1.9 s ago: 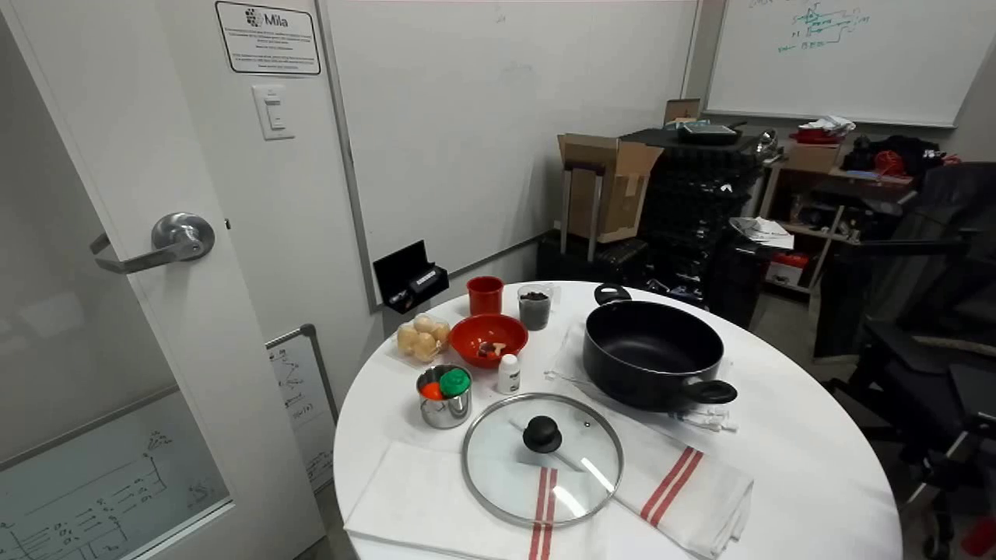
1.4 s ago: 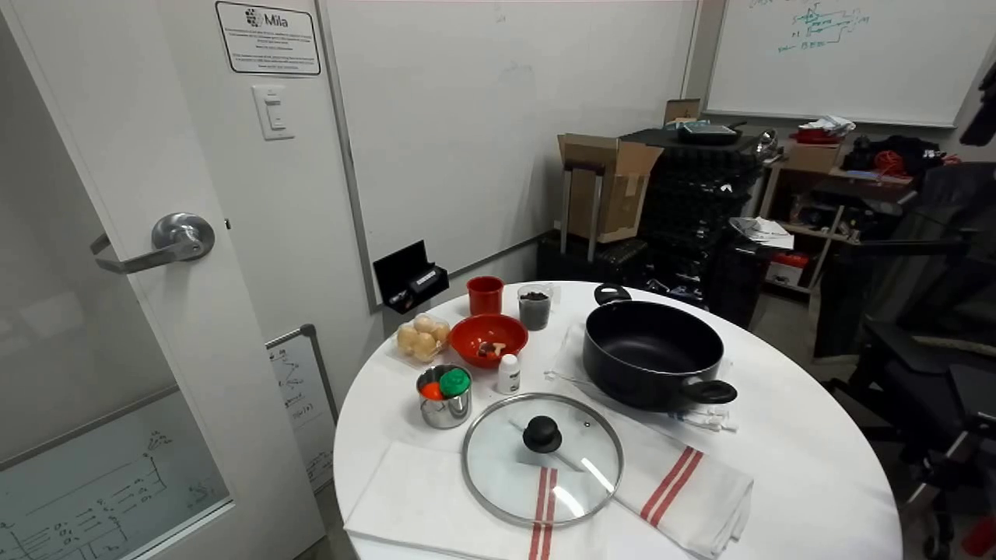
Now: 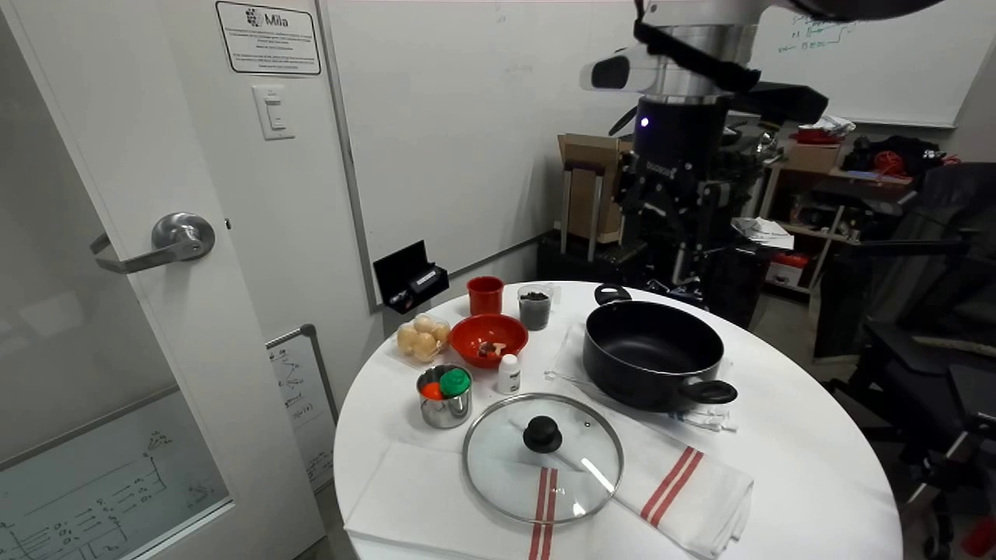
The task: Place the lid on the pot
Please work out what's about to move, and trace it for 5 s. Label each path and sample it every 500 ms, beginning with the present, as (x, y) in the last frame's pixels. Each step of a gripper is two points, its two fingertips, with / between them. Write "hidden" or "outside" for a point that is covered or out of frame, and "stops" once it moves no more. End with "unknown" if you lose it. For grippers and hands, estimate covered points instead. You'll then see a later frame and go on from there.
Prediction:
glass lid with black knob: (542, 456) (542, 456) (542, 456) (542, 456) (542, 456) (542, 455) (539, 451) (535, 444) (523, 430) (523, 410) (544, 372)
gripper: (626, 245)/(675, 280) (568, 302)/(607, 341) (546, 347)/(575, 386) (531, 376)/(557, 415) (527, 401)/(554, 439) (526, 405)/(551, 441) (528, 415)/(542, 434) (526, 413)/(540, 432) (512, 393)/(526, 412) (511, 377)/(528, 395) (533, 335)/(551, 352)

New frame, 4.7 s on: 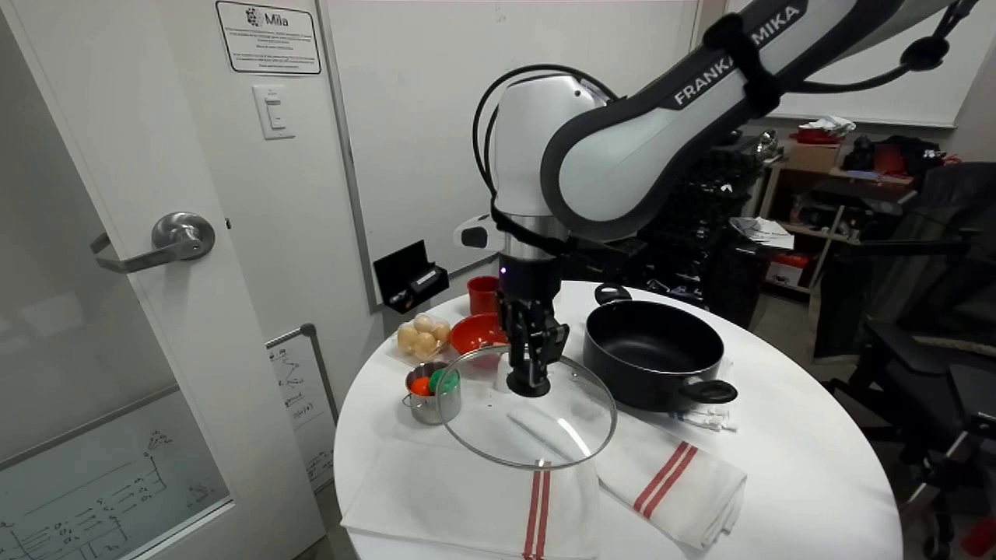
glass lid with black knob: (526, 403) (552, 356) (590, 329) (628, 324) (656, 324) (668, 324) (665, 325) (658, 328) stops
gripper: (516, 366)/(534, 383) (543, 320)/(560, 336) (583, 290)/(596, 303) (623, 291)/(631, 302) (655, 295)/(659, 306) (668, 293)/(670, 303) (666, 294)/(665, 304) (658, 299)/(655, 309) (655, 301)/(651, 311) stops

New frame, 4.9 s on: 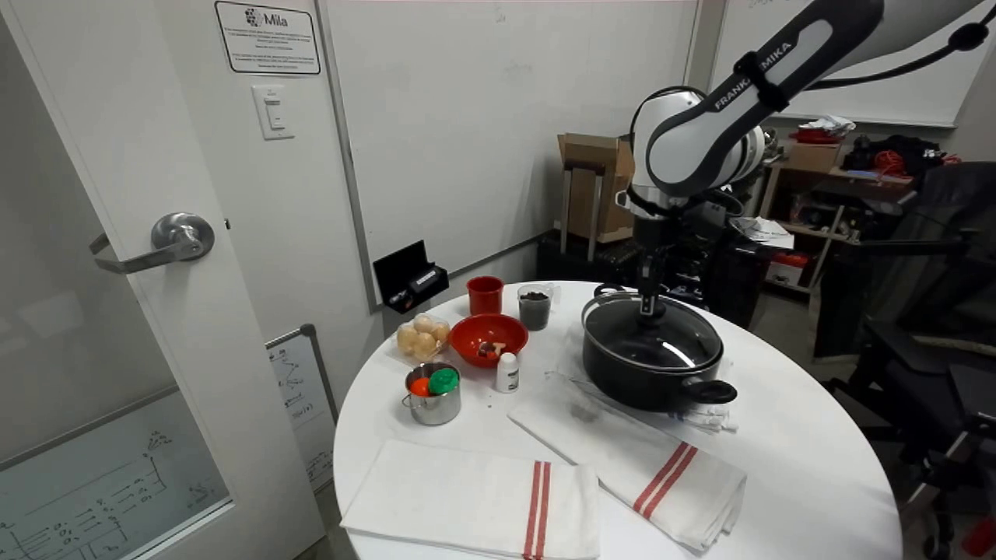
gripper: (652, 304)/(648, 314) (653, 305)/(648, 315) (654, 305)/(650, 316) (655, 305)/(650, 316) (655, 305)/(650, 316) (655, 306)/(651, 316) (657, 306)/(653, 317) (659, 298)/(653, 314) (660, 289)/(652, 308) (659, 287)/(651, 306) (659, 279)/(651, 297)

